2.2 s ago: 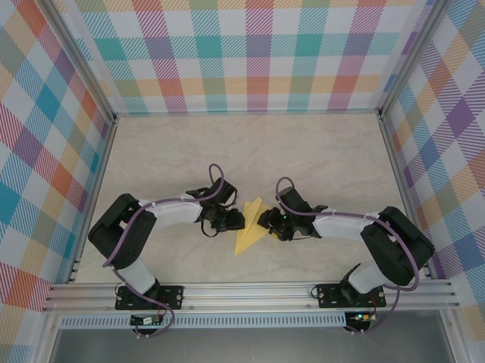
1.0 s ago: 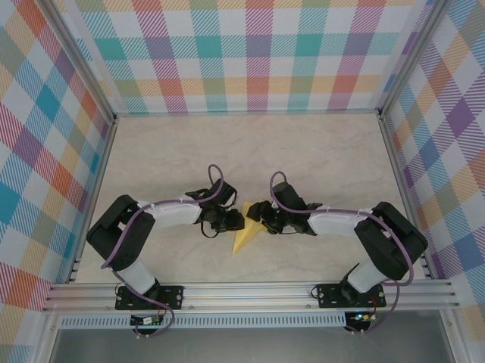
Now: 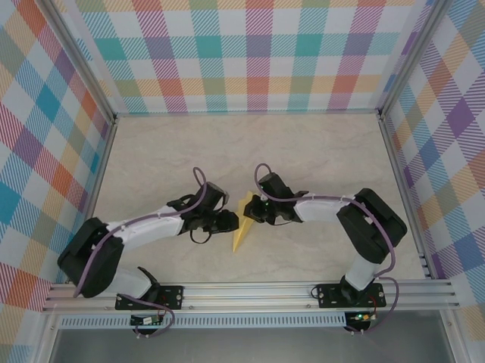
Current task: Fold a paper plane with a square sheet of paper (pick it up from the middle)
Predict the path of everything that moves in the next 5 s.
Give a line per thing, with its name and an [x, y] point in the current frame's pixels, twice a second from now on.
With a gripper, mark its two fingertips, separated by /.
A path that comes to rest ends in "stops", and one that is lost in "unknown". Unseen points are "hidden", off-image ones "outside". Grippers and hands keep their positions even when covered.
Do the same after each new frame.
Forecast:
yellow folded paper: [245, 218] [267, 203] [251, 211] [234, 220] [230, 220] [233, 219] [234, 218] [233, 218] [236, 217] stops
robot's left gripper: [230, 226]/[237, 225] [191, 223]/[201, 219] [163, 229]/[176, 221] [165, 232]/[179, 223] [186, 230]/[200, 223] [200, 230]/[215, 223] [209, 226]/[224, 218] [216, 220]/[229, 212] [224, 216]/[232, 209] [224, 215]/[228, 211] [226, 210]/[227, 209]
robot's right gripper: [244, 215]/[245, 215] [263, 191]/[265, 191] [238, 214]/[244, 211] [214, 217]/[236, 211] [234, 227]/[238, 227] [236, 225]/[240, 225] [241, 225]/[244, 226] [241, 225]/[244, 226] [241, 225]/[244, 226] [240, 224]/[244, 226] [241, 220]/[249, 224]

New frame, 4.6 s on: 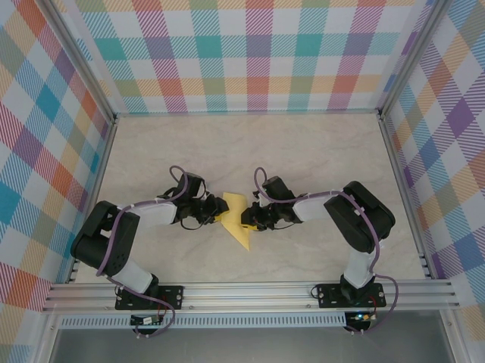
robot's right gripper: [240, 224]/[244, 226] [244, 217]/[253, 221] [246, 229]/[260, 226] [232, 238]/[244, 228] [239, 234]/[246, 229] [244, 231]/[244, 231] [244, 234]/[244, 234] [244, 236]/[246, 235] [245, 237]/[249, 234] [246, 236]/[251, 232] [248, 234]/[249, 234]

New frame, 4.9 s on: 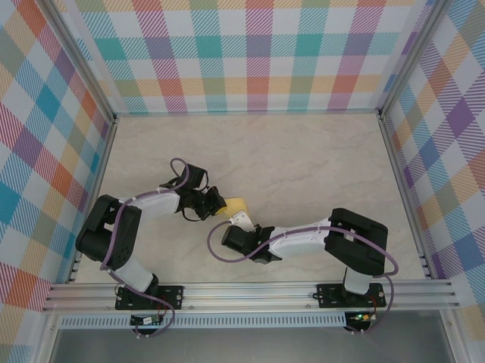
robot's left gripper: [225, 207]/[225, 207] [215, 212]/[223, 205] [208, 211]/[218, 204] [210, 215]/[223, 203] [221, 208]/[232, 199] [225, 211]/[225, 211] [225, 211]/[225, 211] [224, 213]/[225, 213] [212, 215]/[220, 208] [205, 211]/[215, 203] [208, 213]/[213, 208]

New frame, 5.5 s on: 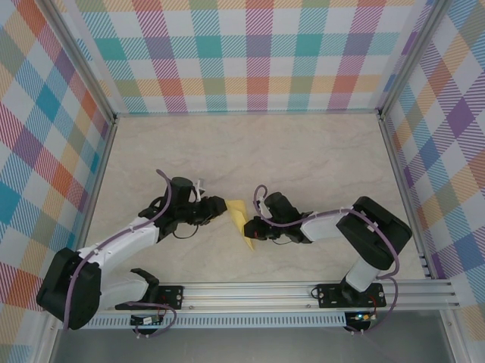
robot's left gripper: [222, 212]/[228, 208] [235, 220]/[242, 216] [237, 218]/[245, 215] [240, 218]/[248, 215] [241, 220]/[250, 217] [242, 221]/[250, 218] [242, 221]/[250, 218] [242, 221]/[250, 218] [241, 221]/[250, 218] [241, 221]/[250, 218] [236, 223]/[245, 218]
robot's right gripper: [243, 232]/[243, 233] [241, 233]/[242, 233] [242, 232]/[243, 233] [242, 232]/[243, 233] [242, 232]/[243, 233] [245, 234]/[247, 235] [246, 237]/[247, 238] [249, 243]/[250, 244] [248, 247]/[250, 248] [253, 249]/[256, 249] [247, 231]/[249, 231]

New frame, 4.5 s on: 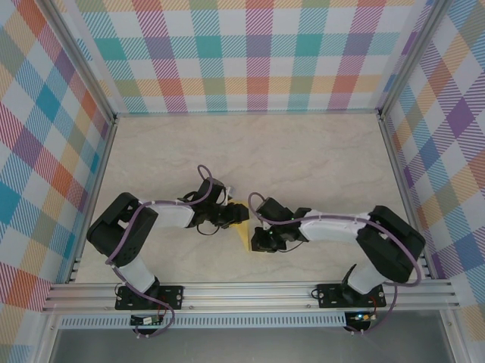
robot's left gripper: [241, 221]/[250, 218] [236, 223]/[245, 218] [234, 222]/[243, 217] [234, 223]/[242, 217] [232, 206]/[242, 202] [227, 221]/[237, 218] [230, 220]/[239, 217] [227, 217]/[236, 214] [213, 205]/[221, 200] [208, 191]/[215, 186] [232, 221]/[240, 218]
robot's right gripper: [254, 248]/[257, 249] [246, 231]/[248, 231] [234, 233]/[235, 234] [238, 240]/[239, 241] stops

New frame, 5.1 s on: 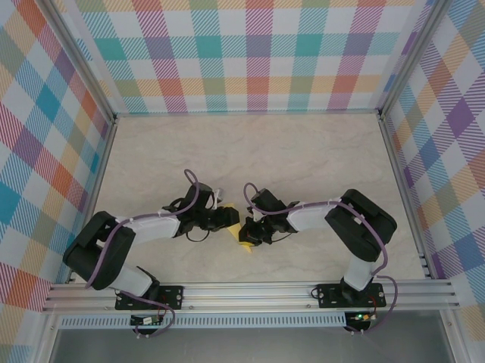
robot's left gripper: [231, 222]/[240, 219] [231, 225]/[239, 222] [231, 225]/[239, 222] [231, 225]/[239, 222] [231, 225]/[239, 222] [226, 219]/[234, 215] [208, 199]/[217, 193] [208, 221]/[227, 212] [209, 230]/[222, 224] [205, 236]/[216, 231] [204, 236]/[215, 231]
robot's right gripper: [239, 242]/[240, 243] [239, 241]/[241, 242] [243, 248]/[245, 249] [249, 254]/[251, 255] [236, 239]/[238, 239] [240, 244]/[242, 244] [238, 243]/[242, 244] [256, 223]/[266, 226] [243, 227]/[256, 228] [233, 230]/[246, 231] [228, 235]/[241, 234]

